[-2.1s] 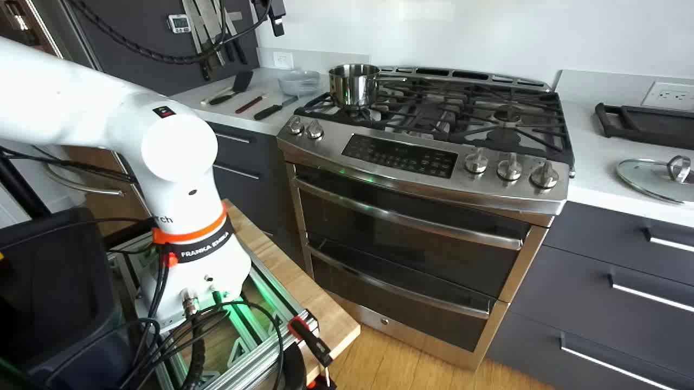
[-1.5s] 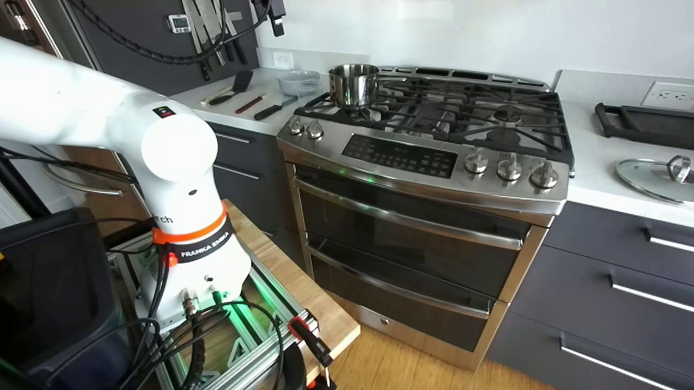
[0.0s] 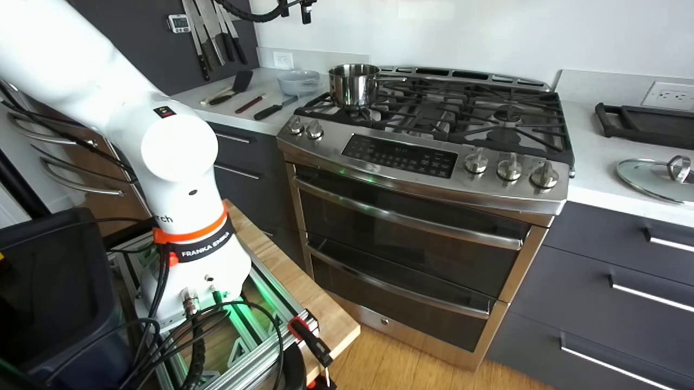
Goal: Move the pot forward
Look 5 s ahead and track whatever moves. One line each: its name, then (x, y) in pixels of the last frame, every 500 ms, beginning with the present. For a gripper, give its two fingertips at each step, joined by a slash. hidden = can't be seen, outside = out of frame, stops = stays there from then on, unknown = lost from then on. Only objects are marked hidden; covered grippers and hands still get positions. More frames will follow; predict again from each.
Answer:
gripper: (308, 24)/(288, 18) (308, 24)/(287, 18) (322, 30)/(301, 27) (346, 59)/(324, 58) (359, 72)/(342, 69) (364, 78)/(351, 73) (364, 83)/(352, 77) (365, 83)/(353, 77) (365, 90)/(357, 85) (363, 89)/(362, 88) (363, 89)/(362, 89)

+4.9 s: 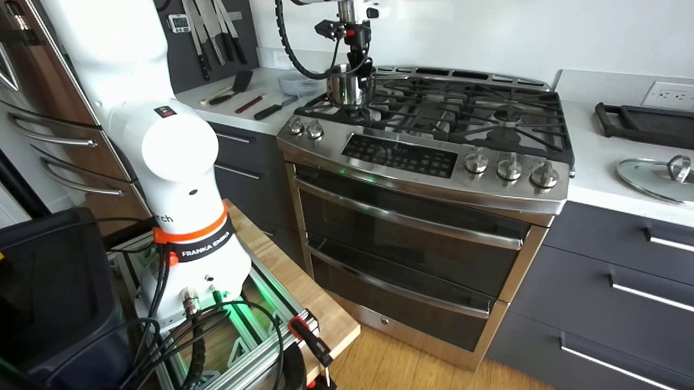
stainless steel pot: (352, 86) (361, 83) (372, 79) (379, 75) (381, 76) (385, 73) stops
gripper: (363, 89)/(362, 89) (370, 88)/(369, 87) (386, 81)/(386, 81) (395, 76)/(394, 76) (396, 77)/(395, 77) (404, 74)/(403, 74) (404, 74)/(403, 73) (405, 75)/(404, 74) (407, 71)/(402, 69) (412, 62)/(397, 57) (415, 45)/(395, 41)

